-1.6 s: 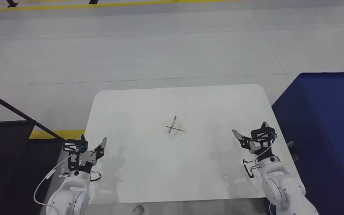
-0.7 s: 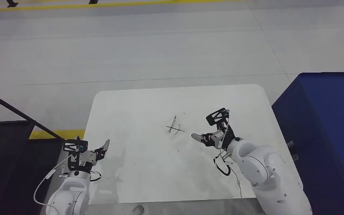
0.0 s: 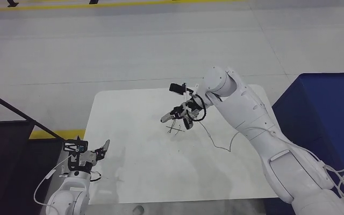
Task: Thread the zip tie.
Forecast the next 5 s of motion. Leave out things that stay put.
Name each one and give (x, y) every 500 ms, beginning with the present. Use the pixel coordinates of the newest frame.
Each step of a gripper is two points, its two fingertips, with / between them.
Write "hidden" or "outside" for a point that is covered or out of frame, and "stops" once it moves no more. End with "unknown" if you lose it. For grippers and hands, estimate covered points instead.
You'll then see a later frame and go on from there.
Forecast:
robot's right gripper: (161, 120)/(186, 126) (159, 120)/(183, 126) (159, 120)/(176, 128) (166, 127)/(176, 130) (166, 129)/(175, 131) (167, 132)/(173, 133) (170, 133)/(172, 134) (170, 133)/(170, 133) (170, 126)/(170, 126) (171, 130)/(171, 130) (174, 134)/(175, 134)

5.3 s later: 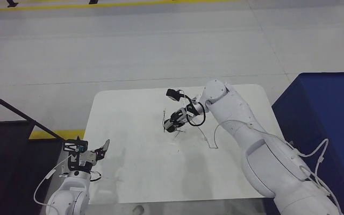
black zip tie: (164, 121) (168, 128) (168, 128) (173, 127) (177, 128) (174, 138) (174, 140) (175, 141) (176, 139) stops
black zip tie: (163, 120) (167, 127) (167, 127) (173, 126) (176, 127) (174, 137) (174, 139) (176, 140) (177, 139) stops
robot's left gripper: (77, 137)/(111, 141) (77, 137)/(111, 141) (77, 137)/(111, 141) (128, 120)/(150, 125) (142, 132)/(155, 126) (164, 125)/(171, 121) (168, 129)/(173, 127) (172, 131)/(176, 130) (174, 130)/(174, 130) (174, 128)/(174, 128) (174, 130)/(179, 128)
robot's right gripper: (164, 129)/(164, 129) (169, 136)/(169, 136) (169, 136)/(169, 136) (181, 131)/(181, 131) (178, 138)/(179, 137) (177, 145)/(177, 145) (178, 148)/(178, 148) stops

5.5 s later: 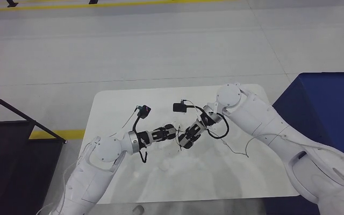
black zip tie: (176, 139) (165, 126) (160, 124) (158, 126) (156, 129) (159, 135) (163, 138) (167, 139) (168, 140) (167, 139) (164, 138)
black zip tie: (179, 138) (198, 137) (206, 144) stops
robot's left gripper: (177, 129)/(177, 129) (169, 119)/(169, 118) (163, 117)/(163, 117) (152, 110)/(152, 109) (155, 120)/(155, 119) (157, 130)/(158, 130) (163, 133)/(163, 133) (166, 135)/(166, 135) (167, 134)/(167, 134) (167, 135)/(167, 134) (164, 132)/(164, 132)
robot's right gripper: (180, 147)/(180, 147) (185, 132)/(185, 132) (176, 128)/(182, 128) (171, 129)/(184, 126) (168, 128)/(182, 123) (170, 136)/(175, 131) (169, 143)/(172, 139) stops

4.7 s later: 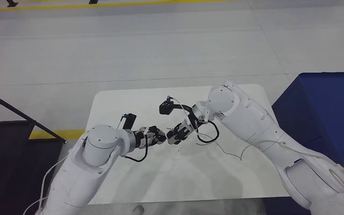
robot's left gripper: (165, 133)/(165, 133) (164, 133)/(164, 133) (165, 134)/(165, 134) (151, 136)/(157, 111) (148, 136)/(144, 105) (149, 142)/(128, 103) (156, 144)/(141, 113) (155, 129)/(155, 129) (157, 135)/(154, 127) (158, 132)/(158, 132) (160, 134)/(160, 134)
robot's right gripper: (168, 144)/(170, 142) (168, 144)/(169, 142) (170, 144)/(170, 144) (171, 150)/(171, 150) (175, 141)/(175, 141) (175, 137)/(175, 138) (174, 140)/(174, 140) (171, 141)/(171, 141) (170, 142)/(170, 142) (169, 143)/(169, 143) (173, 134)/(170, 146)

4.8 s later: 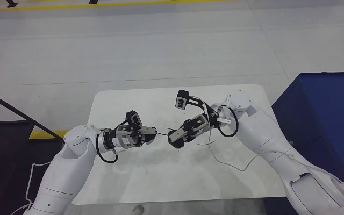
black zip tie: (165, 135) (169, 143) (170, 144) (173, 145) (174, 146) (175, 139) (180, 122) (187, 98) (187, 90) (175, 96) (171, 97)
robot's left gripper: (158, 132)/(158, 131) (162, 140)/(162, 140) (164, 141)/(164, 141) (167, 142)/(167, 142) (167, 142)/(167, 142) (162, 140)/(156, 124) (162, 143)/(138, 112) (165, 133)/(137, 109) (167, 116)/(144, 124) (173, 119)/(170, 131) (173, 111)/(172, 119)
robot's right gripper: (170, 140)/(169, 143) (177, 127)/(172, 147) (171, 136)/(170, 147) (169, 142)/(169, 146) (168, 145)/(168, 145) (170, 141)/(170, 141) (181, 108)/(181, 108) (182, 99)/(182, 99) (185, 85)/(185, 85) (172, 93)/(172, 93) (169, 92)/(169, 92)

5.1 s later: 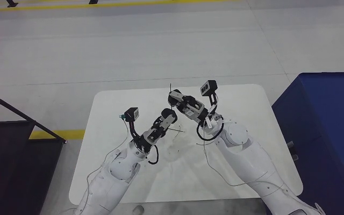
black zip tie: (171, 97) (171, 97) (170, 100) (170, 98) (164, 106) (166, 112) (179, 124) (183, 127) (185, 130) (187, 134) (188, 135)
robot's left gripper: (174, 111)/(173, 117) (174, 106)/(174, 110) (173, 106)/(173, 106) (163, 105)/(163, 105) (162, 118)/(162, 118) (161, 120)/(160, 119) (175, 129)/(175, 129) (179, 132)/(179, 132) (183, 136)/(182, 135) (184, 139)/(184, 138) (184, 142)/(173, 132)
robot's right gripper: (169, 92)/(169, 92) (169, 91)/(169, 91) (170, 88)/(170, 88) (183, 80)/(171, 97) (199, 83)/(186, 110) (198, 103)/(190, 136) (185, 109)/(182, 137) (179, 127)/(179, 128) (180, 130)/(180, 133) (182, 134)/(182, 135) (184, 134)/(184, 135)

